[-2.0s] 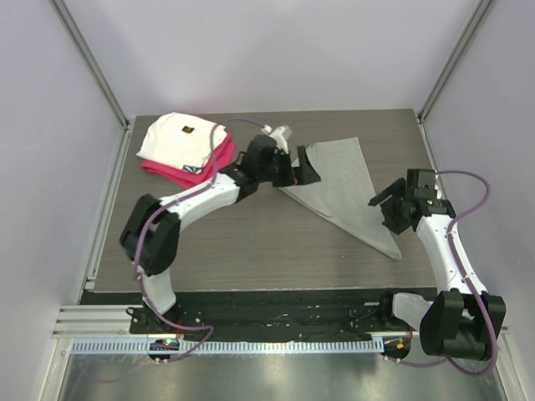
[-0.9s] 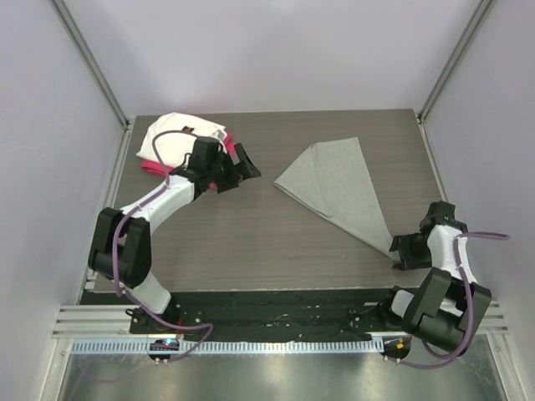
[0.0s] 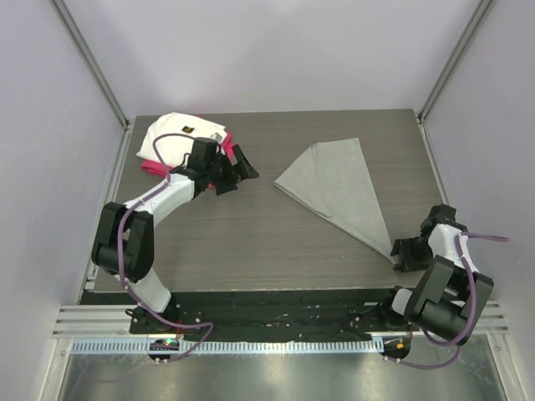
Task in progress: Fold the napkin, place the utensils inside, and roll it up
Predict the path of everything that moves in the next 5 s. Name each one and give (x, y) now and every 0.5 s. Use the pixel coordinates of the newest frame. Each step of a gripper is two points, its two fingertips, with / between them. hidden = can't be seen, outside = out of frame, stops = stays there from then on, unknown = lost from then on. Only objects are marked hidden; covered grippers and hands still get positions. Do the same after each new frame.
grey cloth napkin: (340, 189) (340, 188) (340, 186) (336, 183) (331, 178) (327, 175) stops
robot's left gripper: (237, 186)/(257, 174) (237, 188)/(257, 176) (236, 188)/(256, 175) (237, 189)/(256, 177) (235, 188)/(255, 176) (234, 188)/(253, 176) (233, 187)/(252, 175) (235, 187)/(254, 174) (252, 177)/(270, 165) (275, 181)/(292, 171) (278, 183)/(289, 176)
robot's right gripper: (393, 256)/(396, 269) (394, 257)/(396, 264) (403, 246)/(405, 249) (385, 207)/(387, 209) (332, 179)/(335, 181) (304, 164)/(307, 165) (288, 168)/(291, 169) (279, 169)/(293, 172) (291, 172)/(308, 173) (305, 173)/(324, 176) (310, 174)/(329, 178)

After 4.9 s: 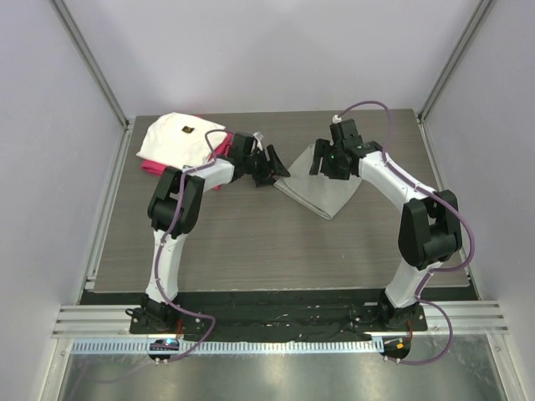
grey cloth napkin: (326, 175) (324, 176) (304, 190) (272, 213) (263, 221) (262, 221) (261, 221) (261, 220) (260, 224) (258, 231) (259, 232)
robot's left gripper: (277, 182)/(290, 175) (282, 187)/(282, 187) (266, 207)/(266, 207) (239, 236)/(239, 236) (231, 257)/(231, 257) (228, 254)/(229, 254) (224, 251)/(224, 251) (223, 249)/(223, 249) (220, 249)/(225, 243) (197, 245)/(215, 230) (196, 241)/(213, 229)
robot's right gripper: (311, 173)/(329, 177) (311, 178)/(329, 181) (297, 204)/(316, 201) (260, 243)/(276, 229) (243, 267)/(254, 249) (233, 266)/(243, 249) (245, 255)/(254, 243) (260, 255)/(266, 247) (260, 257)/(260, 256) (255, 262)/(255, 262) (256, 265)/(256, 265)

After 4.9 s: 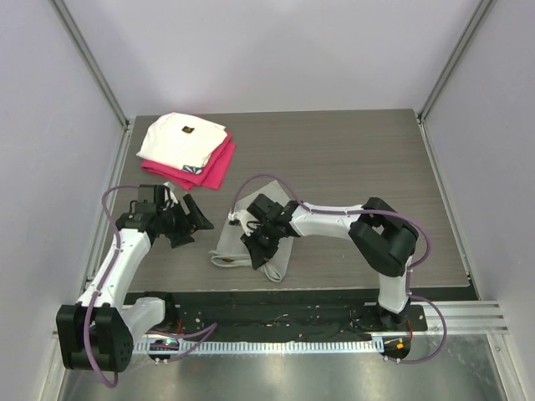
grey cloth napkin: (257, 233) (262, 229) (264, 227) (264, 227) (264, 223) (264, 218) (264, 219) stops
robot's left gripper: (194, 239)/(212, 226) (203, 246)/(220, 234) (215, 252)/(228, 243) (218, 245)/(227, 239) (223, 244)/(225, 242) (223, 242)/(226, 241) (224, 241)/(226, 240) (224, 241)/(226, 240) (224, 241)/(226, 240) (219, 236)/(230, 230) (215, 237)/(232, 228)
robot's right gripper: (255, 266)/(256, 266) (257, 262)/(258, 262) (260, 259)/(261, 259) (260, 258)/(261, 259) (260, 257)/(261, 257) (260, 245)/(266, 242) (248, 236)/(258, 223) (247, 253)/(253, 243) (249, 250)/(255, 238) (252, 251)/(253, 249) (251, 251)/(252, 250)

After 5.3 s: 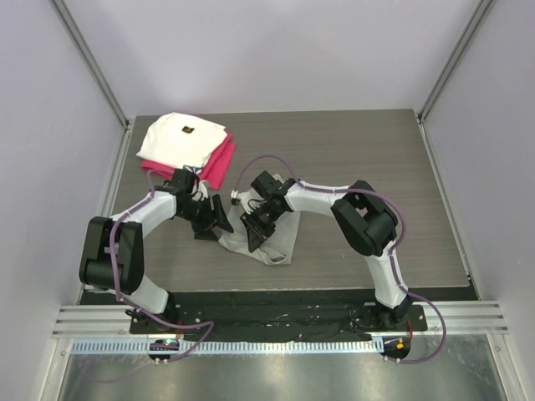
grey cloth napkin: (263, 223) (264, 223) (265, 223) (265, 226) (266, 231) stops
robot's left gripper: (218, 238)/(232, 230) (219, 239)/(230, 233) (229, 236)/(229, 236) (232, 244)/(232, 244) (231, 248)/(231, 248) (230, 247)/(230, 247) (212, 244)/(227, 234) (215, 246)/(229, 235) (222, 254)/(234, 244) (229, 252)/(231, 251) (228, 253)/(229, 252)
robot's right gripper: (251, 251)/(252, 250) (251, 251)/(252, 250) (249, 251)/(252, 248) (238, 248)/(247, 232) (239, 260)/(246, 243) (242, 260)/(245, 254) (243, 259)/(244, 257) (244, 259)/(245, 258) (243, 260)/(244, 259) (241, 258)/(245, 255) (231, 257)/(238, 239)

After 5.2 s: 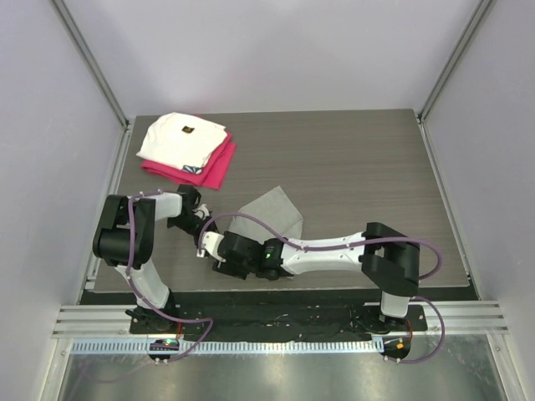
robot's left gripper: (229, 255)/(230, 253) (226, 255)/(228, 254) (224, 254)/(226, 253) (222, 252)/(223, 251) (215, 244)/(227, 233) (210, 239)/(224, 229) (220, 247)/(230, 241) (225, 248)/(227, 248) stops
robot's right gripper: (234, 264)/(240, 246) (231, 263)/(235, 250) (234, 264)/(238, 252) (240, 263)/(243, 256) (241, 263)/(242, 260) (244, 264)/(245, 263) (246, 263)/(246, 263) (246, 262)/(247, 262) (249, 248)/(257, 241) (273, 249)/(283, 236) (276, 256)/(285, 244)

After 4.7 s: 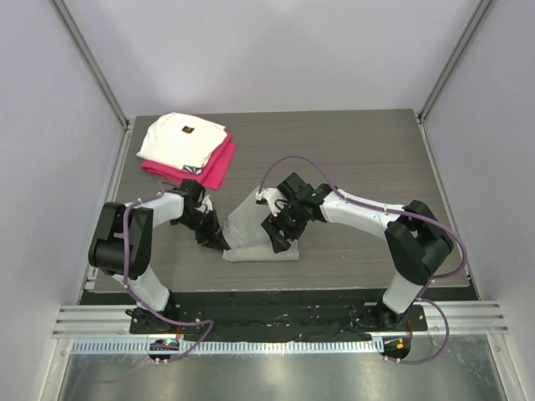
grey cloth napkin: (262, 229) (262, 231) (265, 239) (265, 238) (264, 239) (265, 239) (266, 240) (269, 244) (273, 248) (276, 250) (276, 251)
robot's left gripper: (228, 249)/(228, 249) (229, 249)/(229, 249) (230, 250)/(230, 250) (230, 250)/(230, 250) (230, 250)/(230, 250) (230, 250)/(230, 250) (228, 250)/(231, 248) (213, 243)/(228, 234) (222, 258)/(235, 248) (233, 255)/(234, 254) (234, 255)/(234, 255)
robot's right gripper: (275, 251)/(285, 237) (280, 261)/(287, 251) (282, 271)/(284, 269) (268, 249)/(277, 239) (247, 272)/(253, 255) (248, 267)/(253, 252) (252, 263)/(255, 255) (252, 264)/(253, 261) (255, 266)/(256, 266) (257, 265)/(259, 265) (255, 251)/(265, 239)

